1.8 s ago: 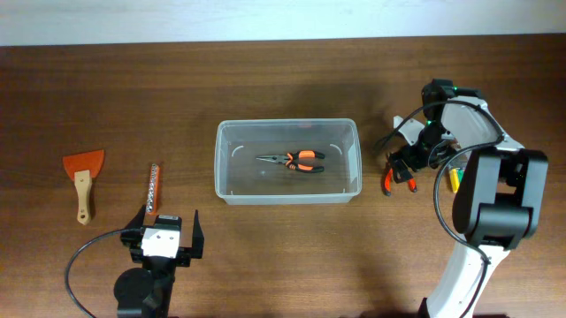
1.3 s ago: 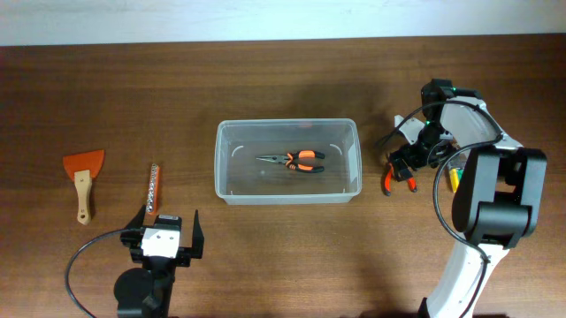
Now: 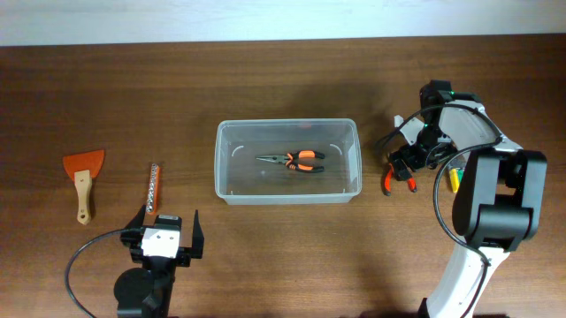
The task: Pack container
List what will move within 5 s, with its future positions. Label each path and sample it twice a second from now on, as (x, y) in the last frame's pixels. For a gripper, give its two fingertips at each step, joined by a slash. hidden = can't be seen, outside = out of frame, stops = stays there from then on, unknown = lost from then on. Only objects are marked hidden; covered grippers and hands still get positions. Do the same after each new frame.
small red-handled cutting pliers: (399, 175) (403, 172) (407, 169) (408, 168) (408, 166) (404, 137) (400, 103) (359, 95) (310, 115) (295, 121) (288, 140)
robot's right gripper: (399, 179)/(431, 164) (405, 175)/(425, 167) (411, 172)/(418, 169) (412, 170)/(415, 169) (413, 170)/(413, 169) (414, 157)/(414, 157) (429, 97)/(429, 97) (357, 96)/(358, 95) (311, 111)/(311, 111) (301, 113)/(301, 113) (283, 133)/(283, 133)

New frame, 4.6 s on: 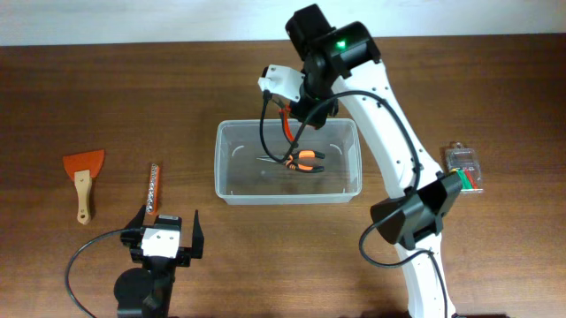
small red-handled cutting pliers: (294, 122) (287, 144) (281, 166) (279, 173) stops
robot's right gripper: (298, 116)/(298, 116) (281, 139)/(281, 139) (283, 159)/(283, 158) (284, 166)/(284, 166) (281, 166)/(281, 165) (282, 169)/(282, 168) (283, 170)/(284, 165) (276, 166)/(285, 137) (321, 135)/(337, 96) (435, 102)/(481, 86) (498, 116)/(555, 109)

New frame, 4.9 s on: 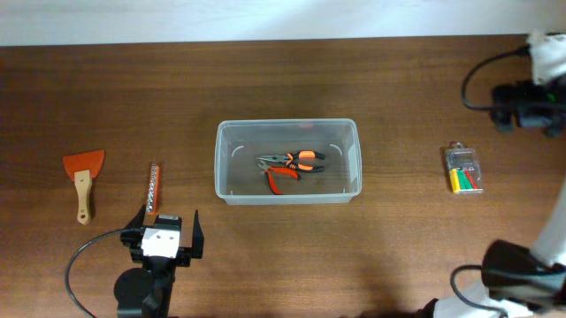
robot's right gripper: (492, 114)/(550, 107) (486, 125)/(532, 121) (459, 153)/(497, 153) (460, 157)/(498, 160) (441, 163)/(479, 161) (443, 164)/(482, 161) (444, 158)/(482, 156) (439, 168)/(477, 165) (445, 176)/(482, 176) stops

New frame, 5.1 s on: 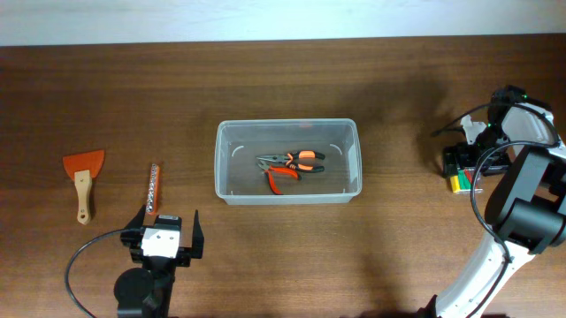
clear pack of colored screwdrivers: (463, 169) (463, 169) (462, 170) (462, 169) (462, 169) (470, 160) (462, 132) (412, 101) (335, 111) (285, 137) (284, 152)
robot's right gripper: (445, 176)/(483, 174) (442, 175)/(479, 173) (446, 174)/(474, 172) (448, 174)/(472, 172) (450, 173)/(471, 172) (455, 167)/(475, 165) (453, 137)/(475, 134) (402, 94)/(423, 83) (317, 116)/(333, 98) (271, 145)/(282, 124) (275, 168)/(286, 148)

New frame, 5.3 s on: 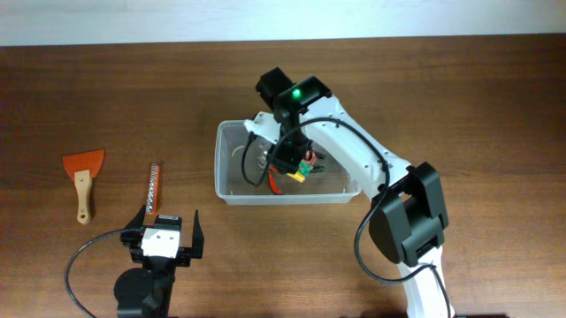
clear pack of colored screwdrivers: (287, 159) (302, 156) (309, 157) (305, 164) stops
robot's right gripper: (282, 171)/(292, 151) (304, 162)/(316, 145) (304, 169)/(317, 151) (299, 176)/(320, 150) (295, 136)/(319, 105) (395, 63)/(443, 46) (466, 94)/(520, 94) (473, 122)/(517, 131) (470, 126)/(512, 135) (467, 131)/(508, 140) (467, 131)/(508, 140)

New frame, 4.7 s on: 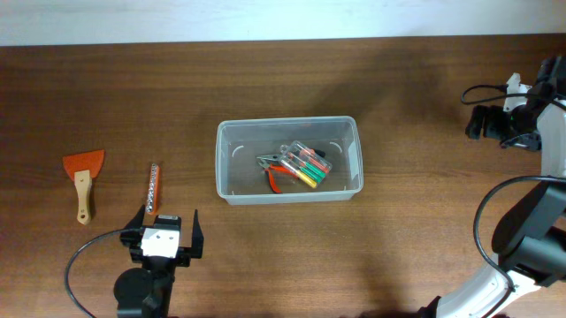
robot's left gripper: (146, 207)/(194, 212) (109, 201)/(165, 197) (68, 135)/(128, 136) (113, 154)/(155, 153) (115, 173)/(156, 167) (112, 174)/(153, 169) (113, 174)/(153, 172) (125, 181)/(164, 179) (136, 176)/(174, 176) (138, 191)/(177, 187) (138, 192)/(176, 189)

